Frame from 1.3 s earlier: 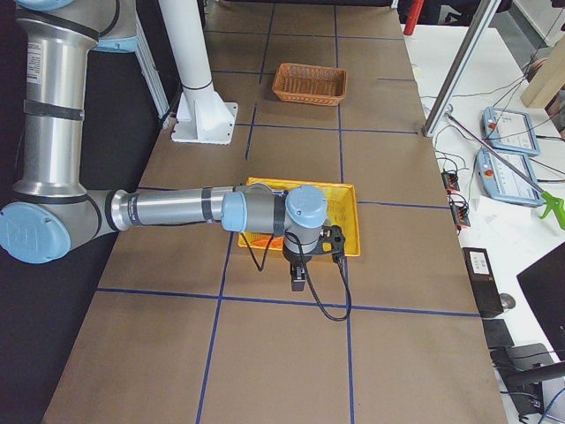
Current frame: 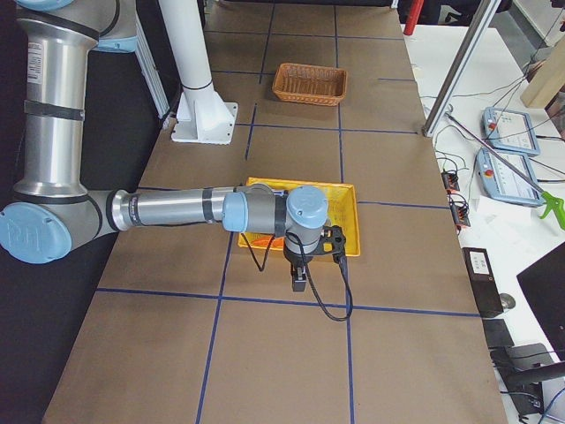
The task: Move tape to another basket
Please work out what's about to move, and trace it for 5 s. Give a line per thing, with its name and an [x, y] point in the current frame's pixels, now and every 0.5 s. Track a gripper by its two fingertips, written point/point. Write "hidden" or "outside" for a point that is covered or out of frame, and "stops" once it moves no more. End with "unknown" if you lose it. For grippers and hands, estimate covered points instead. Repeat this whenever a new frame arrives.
yellow tape roll: hidden hidden hidden [317, 230] [317, 230] [317, 230] [317, 230] [319, 223] [322, 215] [324, 198] [321, 145]
robot's right gripper: [294, 255]/[296, 286] [294, 256]/[296, 286] [297, 252]/[300, 282] [309, 232]/[314, 258] [321, 211]/[325, 234] [324, 218]/[328, 240] [323, 224]/[326, 243] [320, 228]/[323, 244] [319, 235]/[320, 240] [330, 205]/[331, 210] [325, 143]/[324, 148]

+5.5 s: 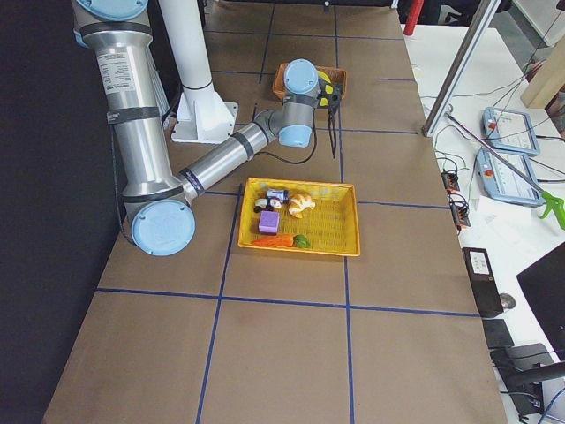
yellow tape roll: [319, 88] [298, 69] [280, 48] [275, 37] [275, 30] [275, 24] [275, 22] [274, 20] [276, 20] [283, 22] [291, 25]
robot's left gripper: [326, 15]/[327, 13] [324, 25]/[326, 18] [306, 31]/[310, 13] [288, 21]/outside [279, 15]/outside [277, 15]/outside [276, 15]/outside [276, 13]/outside [277, 3]/[277, 3] [279, 3]/[279, 3] [292, 12]/[292, 12]
robot's right gripper: [312, 102]/[310, 107] [295, 81]/[293, 86] [275, 61]/[274, 66] [273, 40]/[271, 45] [274, 37]/[272, 42] [272, 36]/[270, 40] [271, 35]/[269, 39] [270, 34]/[269, 39] [272, 29]/[266, 48] [271, 35]/[264, 58] [283, 53]/[277, 76]

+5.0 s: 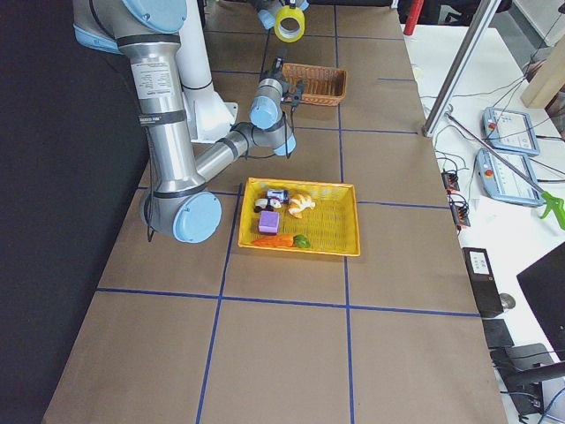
yellow tape roll: [290, 24] [313, 39] [316, 47] [309, 59] [308, 71] [306, 79] [305, 85] stops
robot's left gripper: [291, 10]/[291, 10] [315, 34]/[315, 34] [323, 44]/[323, 44] [312, 62]/[312, 62] [310, 76]/[310, 76] [310, 84]/[310, 84] [308, 88]/[308, 89] [308, 88]/[309, 92] [321, 56]/[324, 65] [333, 19]/[331, 29] outside/[331, 3]
robot's right gripper: [281, 51]/[274, 74] [310, 84]/[304, 108] [322, 101]/[315, 125] [326, 107]/[319, 130] [329, 111]/[321, 134] [329, 111]/[322, 135] [329, 114]/[322, 137] [329, 113]/[321, 136] [340, 124]/[331, 147] [354, 148]/[349, 174] [332, 188]/[333, 214]

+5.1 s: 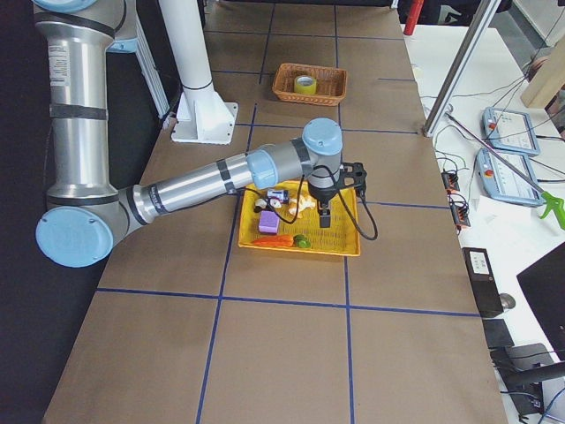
robot's right gripper: [322, 199]/[324, 226] [285, 234]/[287, 263] [281, 248]/[281, 278] [280, 250]/[280, 280] [281, 254]/[281, 283] [283, 247]/[284, 277] [284, 245]/[286, 274] [285, 247]/[287, 277] [285, 249]/[286, 279] [288, 248]/[289, 277] [295, 249]/[298, 279]

